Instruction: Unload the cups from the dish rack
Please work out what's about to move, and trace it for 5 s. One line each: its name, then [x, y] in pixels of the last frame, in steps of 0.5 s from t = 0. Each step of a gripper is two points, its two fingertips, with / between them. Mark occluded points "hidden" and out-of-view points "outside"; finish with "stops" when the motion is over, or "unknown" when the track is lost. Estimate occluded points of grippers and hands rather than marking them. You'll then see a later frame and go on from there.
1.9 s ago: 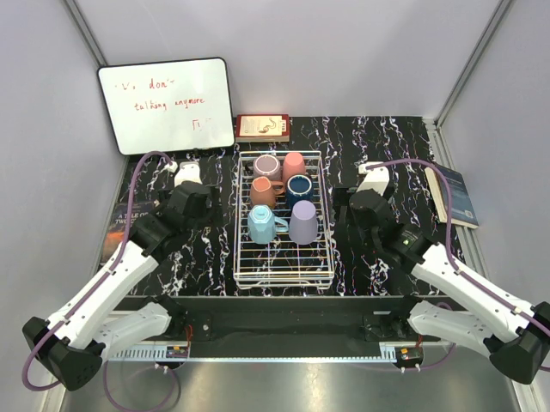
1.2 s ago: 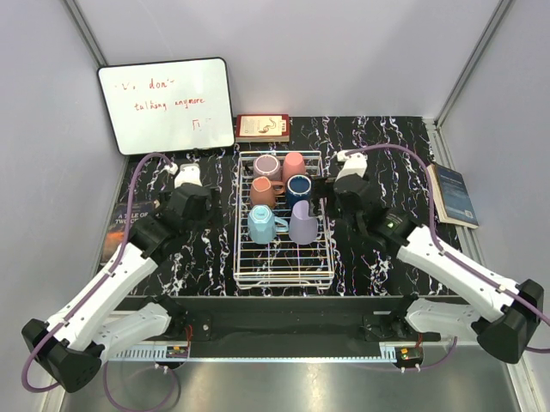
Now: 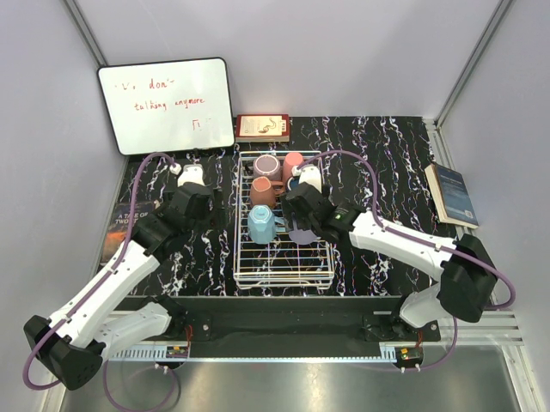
lavender plastic cup: [303, 222] [303, 222] [303, 199] [294, 186] [273, 190] [264, 192] [261, 193] [250, 191] [209, 169] [172, 170] [170, 169]
robot's left gripper: [189, 216]/[221, 214] [189, 218]/[221, 216] [189, 217]/[221, 215] [198, 200]/[228, 196] [227, 195]/[248, 195] [238, 187]/[252, 189] [252, 191]/[258, 193] [259, 189]/[259, 189] [220, 176]/[221, 176] [170, 166]/[172, 165] [175, 158]/[176, 158]
robot's right gripper: [290, 217]/[316, 211] [293, 216]/[314, 211] [290, 189]/[313, 185] [306, 173]/[326, 175] [282, 178]/[290, 179] [276, 184]/[279, 185] [271, 185]/[273, 188] [273, 191]/[279, 192] [298, 166]/[319, 170] [333, 178]/[365, 187] [347, 177]/[380, 185]

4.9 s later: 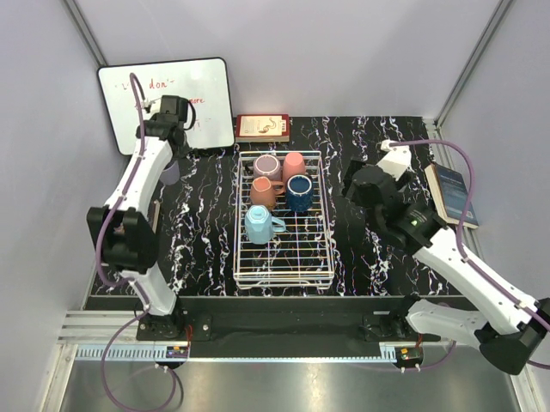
lavender plastic cup: [168, 168] [179, 176] stops
robot's left gripper: [173, 158]/[175, 157] [186, 166]/[187, 166] [186, 169]/[188, 169] [173, 167]/[195, 158] [165, 151]/[194, 136] [181, 193]/[211, 182] [188, 205]/[220, 197] [189, 207]/[220, 201] [192, 209]/[223, 203] stops
robot's right gripper: [347, 178]/[379, 186] [331, 183]/[364, 186] [326, 184]/[359, 185] [326, 184]/[359, 185] [312, 171]/[344, 171] [288, 148]/[320, 147] [287, 157]/[316, 155] [281, 161]/[309, 159] [287, 162]/[306, 161] [287, 162]/[306, 161] [289, 156]/[307, 156]

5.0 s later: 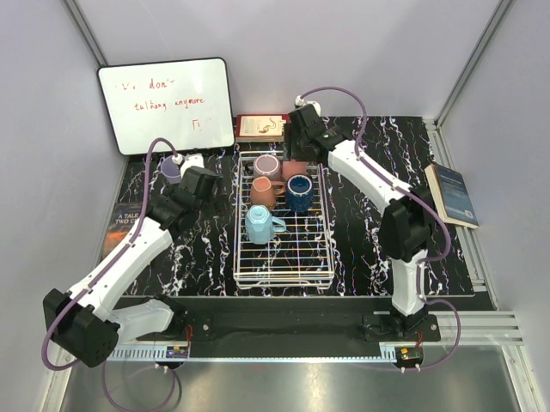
salmon pink plastic cup: [295, 165] [292, 163] [285, 171] [278, 182] [272, 189] [267, 193] [256, 186] [204, 149] [177, 153] [175, 158] [177, 167]
robot's left gripper: [193, 211]/[224, 205] [195, 204]/[226, 198] [215, 195]/[241, 187] [244, 192]/[259, 189] [258, 185]/[266, 186] [271, 190]/[272, 190] [265, 188]/[267, 188] [203, 140]/[206, 139] [181, 150]/[183, 150] [178, 153]/[181, 152] [183, 158]/[185, 158]
robot's right gripper: [289, 156]/[307, 155] [294, 153]/[312, 154] [294, 170]/[307, 172] [293, 180]/[298, 183] [286, 184]/[290, 187] [283, 188]/[286, 191] [290, 181]/[302, 182] [315, 173]/[340, 181] [325, 188]/[354, 197] stops

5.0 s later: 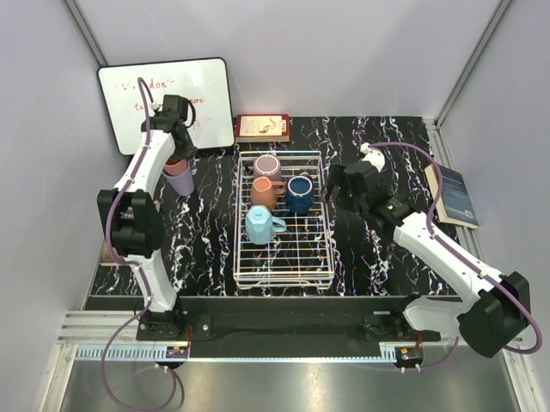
robot's left gripper: [183, 159]/[185, 158] [177, 162]/[188, 157] [166, 146]/[184, 135] [207, 183]/[231, 179] [195, 204]/[221, 199] [207, 212]/[233, 209] [240, 218]/[267, 219] [247, 220]/[275, 222] [253, 220]/[279, 223] [253, 220]/[276, 222] [245, 217]/[269, 220]
robot's right gripper: [323, 191]/[352, 198] [323, 191]/[352, 198] [322, 191]/[351, 197] [284, 185]/[314, 183] [260, 218]/[289, 209] [269, 209]/[300, 201] [303, 198]/[337, 196] [305, 205]/[338, 202] stops

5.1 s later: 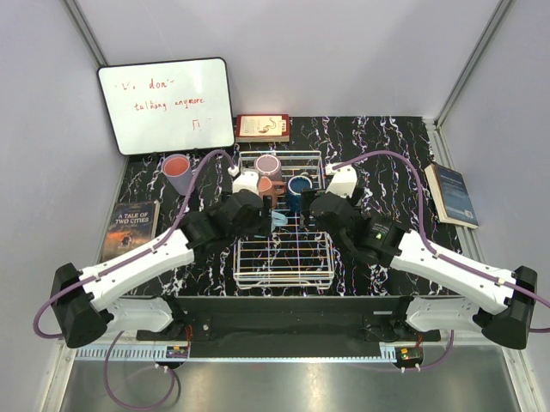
light blue mug: [264, 220] [263, 231] [256, 230] [256, 225] [259, 224] [270, 221] [284, 222] [289, 215] [290, 216] [289, 225] [290, 227]
robot's left gripper: [245, 216]/[269, 219] [246, 227]/[268, 237] [240, 221]/[260, 232] [240, 218]/[261, 227] [241, 220]/[262, 228] [251, 208]/[272, 215] [270, 220]/[285, 224] [281, 213]/[288, 216] [285, 216]/[289, 219] [284, 223]/[286, 231] [287, 229]/[286, 240]
robot's right gripper: [305, 207]/[338, 205] [307, 211]/[340, 208] [309, 215]/[341, 212] [310, 216]/[343, 213] [310, 216]/[342, 213] [313, 211]/[346, 211] [320, 211]/[343, 212] [320, 217]/[334, 218] [305, 215]/[318, 213] [300, 219]/[311, 216] [290, 222]/[297, 219]

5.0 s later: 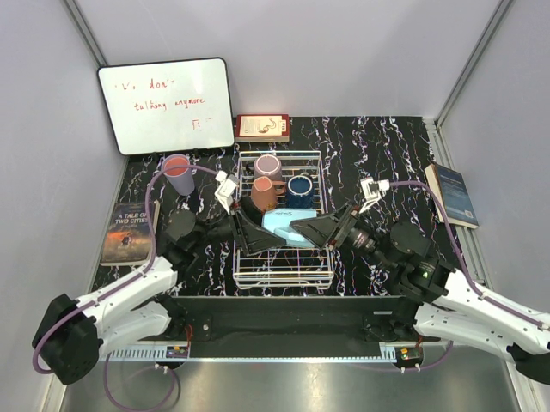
light blue mug: [290, 227] [288, 228] [289, 227] [291, 229] [304, 236] [321, 220] [372, 169] [384, 165] [396, 161] [401, 163] [401, 163]
robot's left gripper: [287, 229]/[286, 240] [288, 231]/[285, 249] [286, 232]/[288, 248] [285, 240]/[289, 254] [273, 222]/[287, 227] [266, 220]/[282, 222] [251, 219]/[269, 220] [250, 225]/[269, 226] [251, 232]/[270, 231] stops
robot's right gripper: [290, 222]/[297, 219] [288, 221]/[288, 221] [293, 218]/[295, 218] [294, 221]/[295, 221] [303, 230]/[305, 230] [317, 209]/[319, 209] [369, 156]/[372, 157] [387, 129]/[389, 130] [396, 147]/[398, 148] [402, 150]/[403, 151] [395, 146]/[408, 154]

